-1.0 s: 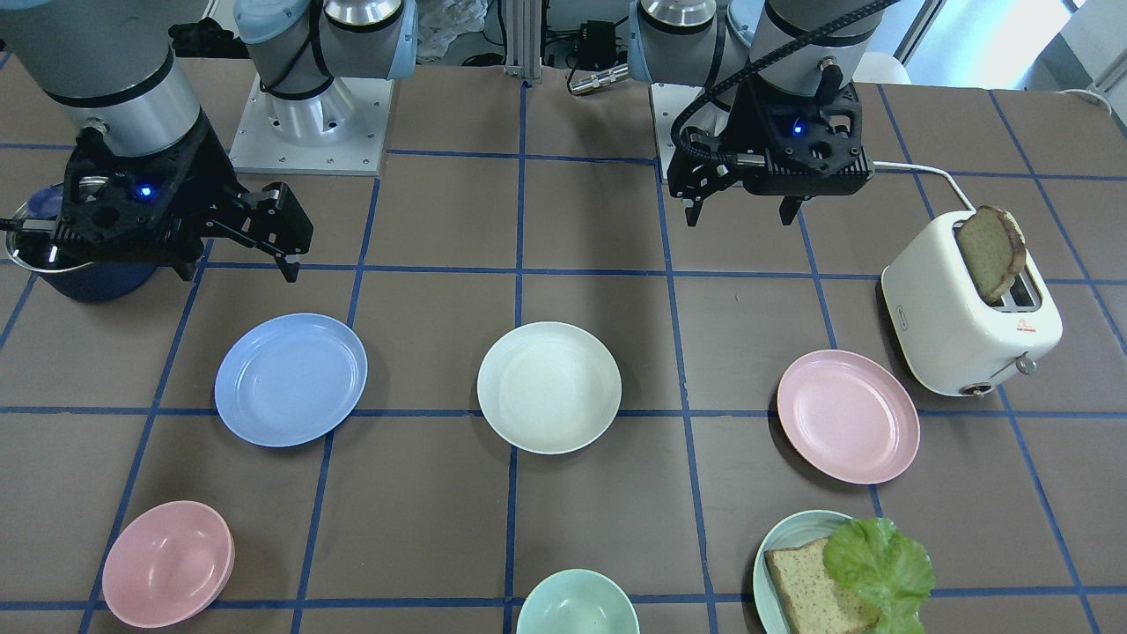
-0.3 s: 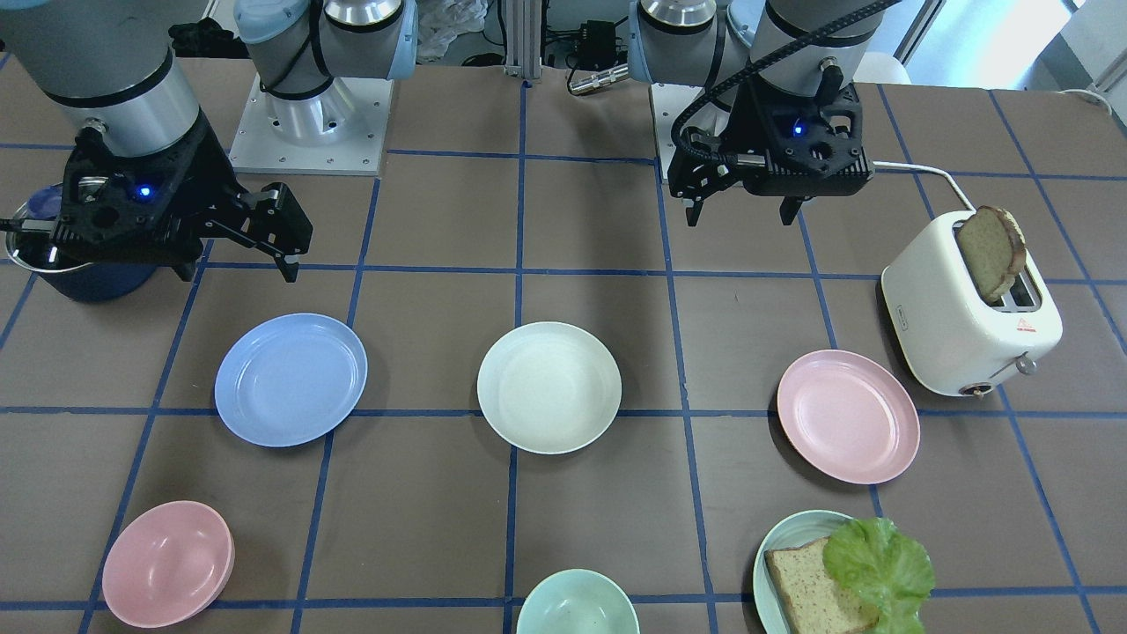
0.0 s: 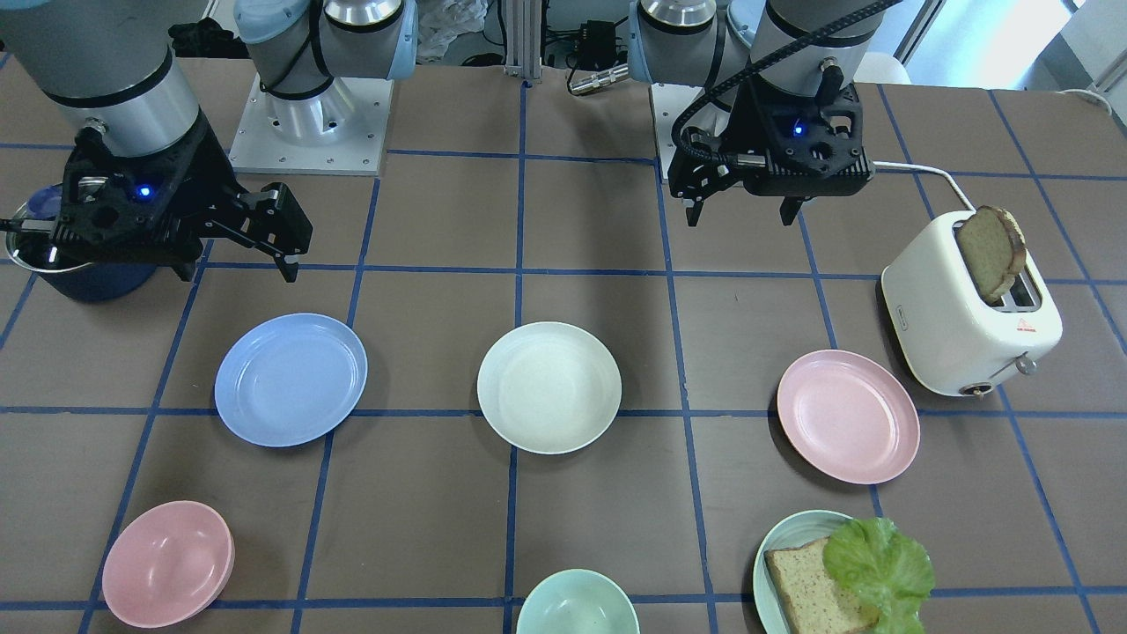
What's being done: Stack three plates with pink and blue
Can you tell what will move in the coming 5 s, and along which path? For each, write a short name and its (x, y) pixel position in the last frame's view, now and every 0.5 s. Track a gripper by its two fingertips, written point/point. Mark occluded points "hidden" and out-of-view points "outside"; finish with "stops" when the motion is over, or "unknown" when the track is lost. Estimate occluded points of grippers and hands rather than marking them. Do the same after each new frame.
blue plate: (291, 379) (291, 379) (291, 379) (290, 379) (288, 379) (286, 380) (282, 394) (274, 404) (265, 409) (257, 410) (286, 409)
pink plate: (849, 416) (849, 416) (849, 416) (848, 416) (844, 418) (841, 420) (825, 412) (752, 392) (645, 369) (584, 365) (565, 371)
robot's left gripper: (780, 221)/(695, 222) (779, 227)/(694, 228) (809, 329)/(735, 336) (807, 415)/(746, 423) (794, 421)/(750, 426) (773, 424)/(770, 424) (764, 409)/(761, 410) (703, 391)/(700, 392) (578, 366)/(575, 366) (500, 366)/(497, 366) (495, 371)/(488, 372)
robot's right gripper: (289, 276)/(195, 275) (222, 291)/(135, 287) (214, 348)/(146, 342) (232, 386)/(174, 381) (243, 396)/(190, 393) (239, 399)/(211, 397) (226, 398)/(221, 398) (211, 401)/(207, 401) (202, 401)/(199, 401) (188, 402)/(185, 402) (183, 403)/(180, 403)

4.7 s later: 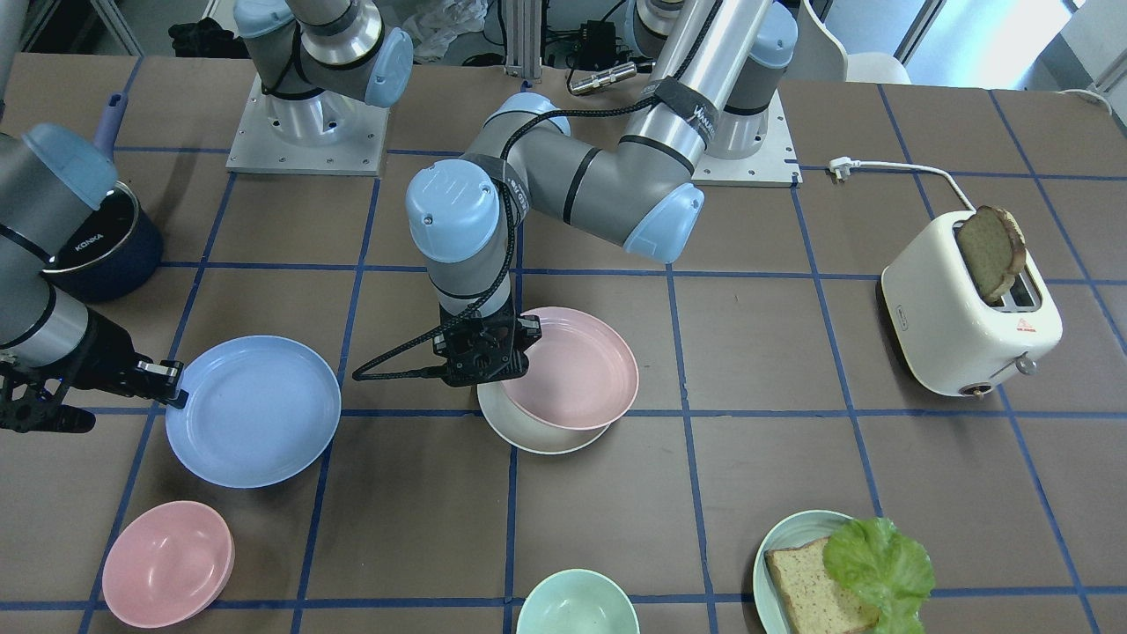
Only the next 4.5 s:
blue plate: (254, 410) (311, 407) (369, 405) (426, 402) (464, 397) (500, 391) (537, 386) stops
robot's left gripper: (495, 369)/(492, 370) (507, 369)/(485, 372) (616, 353)/(540, 354) (717, 283)/(634, 282) (767, 250)/(686, 255) (777, 246)/(696, 253) stops
robot's right gripper: (186, 403)/(183, 403) (182, 401)/(179, 401) (220, 400)/(217, 399) (348, 387)/(345, 387) (437, 365)/(434, 365) (460, 364)/(456, 363) (480, 374)/(446, 369) (423, 397)/(350, 395) (346, 299)/(261, 299) (323, 265)/(231, 267)

